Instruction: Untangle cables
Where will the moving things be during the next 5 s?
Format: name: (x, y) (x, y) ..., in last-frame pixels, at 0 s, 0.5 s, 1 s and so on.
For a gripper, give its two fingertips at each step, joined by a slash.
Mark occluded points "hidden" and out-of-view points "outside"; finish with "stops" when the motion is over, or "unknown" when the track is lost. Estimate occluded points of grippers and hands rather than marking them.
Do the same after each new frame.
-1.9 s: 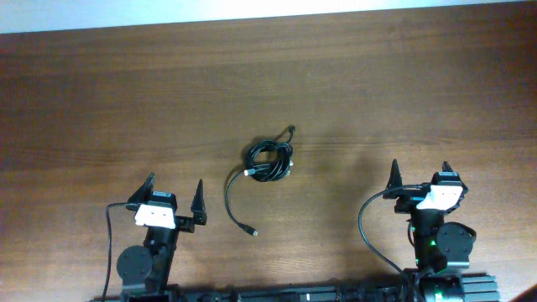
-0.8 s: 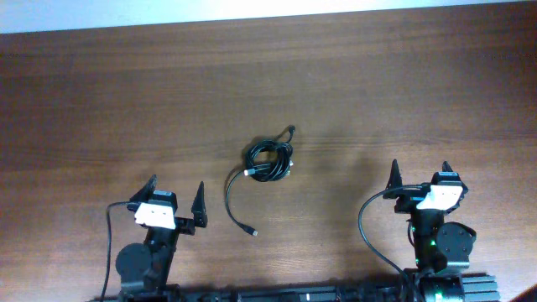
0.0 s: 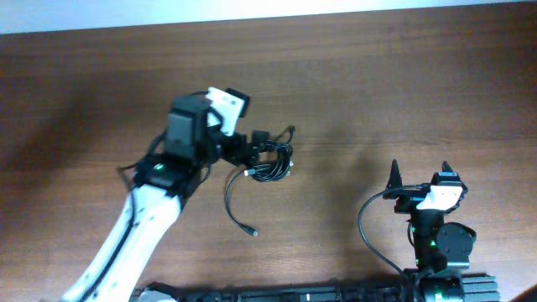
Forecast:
black cable: (269, 159) (271, 159) hidden hidden (255, 174) (251, 176) (259, 172) (271, 167) (267, 159) (247, 154) (257, 162)
black cable: (269, 162) (271, 162) hidden hidden (255, 175) (251, 177) (259, 174) (271, 169) (267, 161) (247, 156) (257, 164)
black cable: (261, 174) (263, 173) hidden hidden (258, 176) (255, 178) (262, 176) (272, 173) (269, 165) (252, 159) (262, 165)
robot's left gripper: (228, 116)/(265, 134) (286, 155)/(303, 160) (273, 144)/(275, 144) (250, 158)/(269, 189) (219, 187)/(242, 171) (238, 189)/(238, 188) (225, 153)/(227, 153) (272, 159)/(273, 160) (258, 160)/(260, 160) (223, 165)/(224, 164) (245, 176)/(247, 175)
robot's right gripper: (395, 161)/(441, 162) (395, 161)/(441, 162) (395, 161)/(441, 162) (395, 161)/(441, 162) (395, 161)/(441, 162) (395, 161)/(441, 162) (357, 178)/(380, 169) (333, 183)/(345, 175) (268, 173)/(281, 169) (255, 199)/(275, 182) (265, 183)/(270, 179)

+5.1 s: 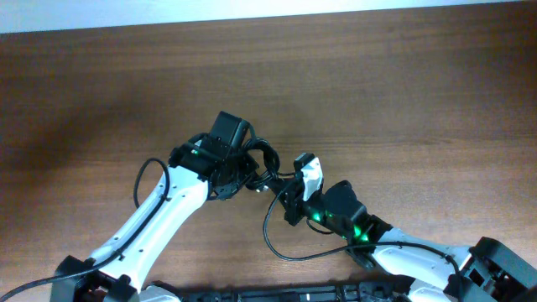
black cable: (259, 164) (259, 164) (232, 148) (245, 157) (259, 166) (253, 156) (238, 146) (259, 159) (273, 168) (250, 158) (255, 159)
black cable: (259, 165) (259, 164) (233, 148) (246, 158) (260, 167) (255, 157) (241, 151) (261, 168) (273, 178) (251, 169) (255, 170)
black cable: (263, 166) (263, 165) (240, 154) (253, 160) (266, 167) (262, 158) (249, 151) (270, 174) (284, 190) (265, 180) (268, 182)
robot's left gripper: (245, 177)/(247, 175) (240, 167)/(242, 167) (213, 158)/(215, 157) (215, 167)/(217, 165) (235, 181)/(236, 179) (239, 170)/(240, 169) (190, 144)/(192, 143) (250, 152)/(251, 153) (251, 152)/(267, 165) (232, 151)/(234, 152) (251, 159)/(252, 160)
robot's right gripper: (269, 181)/(270, 181) (287, 169)/(287, 169) (250, 199)/(264, 186) (255, 188)/(264, 181) (270, 166)/(278, 162) (324, 151)/(330, 153) (270, 190)/(289, 183) (276, 169)/(288, 159) (280, 168)/(280, 167) (290, 164)/(300, 151) (282, 161)/(284, 157)

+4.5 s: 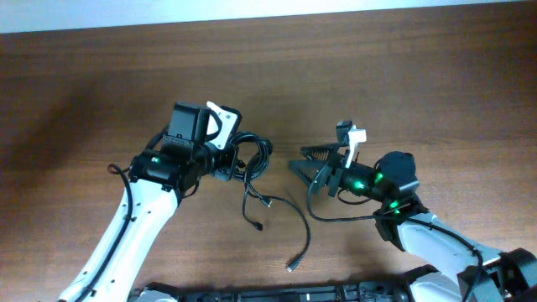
black cable: (250, 158) (255, 159) (260, 160) (266, 162) (268, 169) (238, 160) (239, 163) (249, 170) (261, 175) (276, 172) (279, 173)
black cable: (251, 169) (255, 170) (260, 171) (267, 173) (274, 169) (252, 170) (256, 170) (268, 169) (280, 168) (291, 166) (293, 167)
black cable: (265, 180) (268, 182) (270, 183) (274, 185) (287, 163) (276, 143) (280, 141) (288, 143) (297, 144) (306, 144) (308, 145)
robot's left gripper: (232, 151)/(234, 152) (251, 159)/(252, 160) (209, 147)/(211, 147) (249, 155)/(251, 156) (269, 168)/(270, 169) (223, 154)/(224, 155) (218, 153)/(220, 154) (238, 159)/(239, 160) (245, 166)/(246, 167) (214, 151)/(251, 150) (211, 152)/(250, 154)
robot's right gripper: (290, 164)/(300, 151) (282, 161)/(284, 157) (309, 142)/(320, 138) (285, 150)/(306, 140) (312, 134)/(334, 133) (313, 148)/(342, 149) (273, 150)/(286, 155) (271, 138)/(278, 163) (271, 143)/(271, 143) (279, 143)/(280, 143) (281, 146)/(281, 146)

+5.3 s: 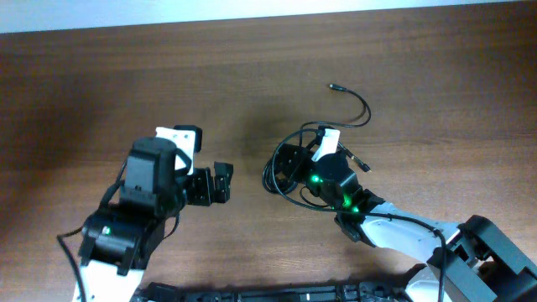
black cable: (279, 173) (268, 172) (263, 175) (252, 171) (249, 168) (243, 165) (240, 159) (241, 156) (237, 153) (236, 153) (249, 159)
black cable: (293, 167) (281, 166) (275, 168) (267, 166) (262, 166) (256, 164) (253, 159) (257, 158) (258, 157) (258, 157) (269, 157)
black cable: (308, 145) (301, 144) (298, 146) (290, 145) (288, 144) (283, 143) (281, 141) (284, 140) (285, 140) (285, 141) (294, 140)
robot's left gripper: (189, 165)/(232, 168) (207, 170)/(246, 178) (218, 178)/(245, 186) (252, 185)/(252, 185) (235, 179)/(236, 179) (252, 185)/(252, 185) (231, 171)/(232, 171) (241, 172)/(241, 172) (245, 177)/(246, 177) (219, 170)/(219, 170) (235, 177)/(236, 177)
robot's right gripper: (280, 146)/(281, 146) (278, 143)/(278, 143) (269, 145)/(269, 146) (271, 147)/(277, 154) (247, 171)/(259, 173) (250, 163)/(251, 163) (246, 165)/(254, 165) (246, 155)/(247, 155) (292, 114)/(292, 114) (250, 164)/(263, 160) (262, 130)/(262, 130)

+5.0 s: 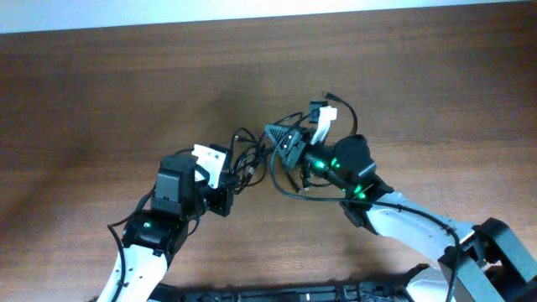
black cable: (250, 159) (257, 150) (250, 153) (256, 155) (151, 112) (85, 72) (57, 67) (60, 79) stops
black cable: (269, 157) (278, 154) (275, 154) (278, 155) (362, 166) (354, 168) (354, 168) (339, 165) (301, 158) (286, 154) (287, 153)
black cable: (294, 140) (300, 141) (300, 143) (304, 143) (368, 143) (362, 144) (362, 144) (350, 141) (321, 134) (309, 131) (310, 130)
robot's left gripper: (236, 177)/(237, 178) (193, 150)/(231, 153) (213, 154)/(219, 153) (236, 152)/(236, 152) (79, 89)/(79, 89) outside (35, 82)/(57, 72) (122, 52)/(143, 29) (168, 100)/(198, 81) (236, 149)/(272, 146) (286, 151)/(302, 145)
robot's right gripper: (267, 126)/(267, 126) (339, 128)/(357, 138) (289, 157)/(308, 158) (262, 154)/(262, 154) (389, 179)/(389, 179) (359, 161)/(384, 185) (359, 162)/(384, 185) (359, 161)/(384, 184) (361, 121)/(397, 139) (416, 161)/(464, 180) (383, 153)/(426, 170)

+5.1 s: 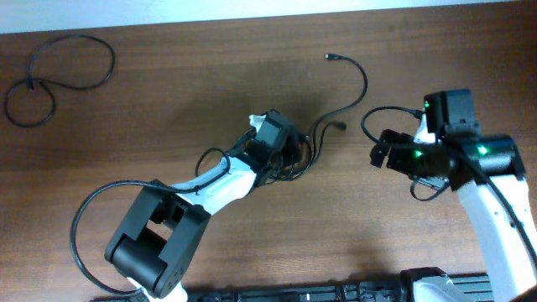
black cable: (288, 153) (235, 144) (225, 143) (175, 138) (126, 134) (144, 166) (168, 186) (157, 185) hidden hidden (60, 172)
black cable: (310, 130) (273, 133) (268, 136) (264, 136) (261, 136) (227, 144) stops
robot's left gripper: (293, 148)/(295, 148) (222, 92)/(222, 92) (179, 79)/(179, 79) (167, 71)/(167, 71) (108, 91)/(108, 91) (212, 117)/(212, 117) (177, 150)/(177, 150) (162, 148)/(162, 148) (19, 129)/(19, 129) (29, 160)/(29, 160) (143, 115)/(154, 85)
robot's right gripper: (373, 153)/(414, 170) (299, 152)/(336, 155) (280, 157)/(281, 157) (348, 144)/(350, 145) (338, 142)/(359, 149) (338, 143)/(359, 150) (338, 142)/(359, 150) (338, 141)/(359, 148) (338, 141)/(359, 148) (337, 139)/(358, 146) (337, 137)/(358, 144)

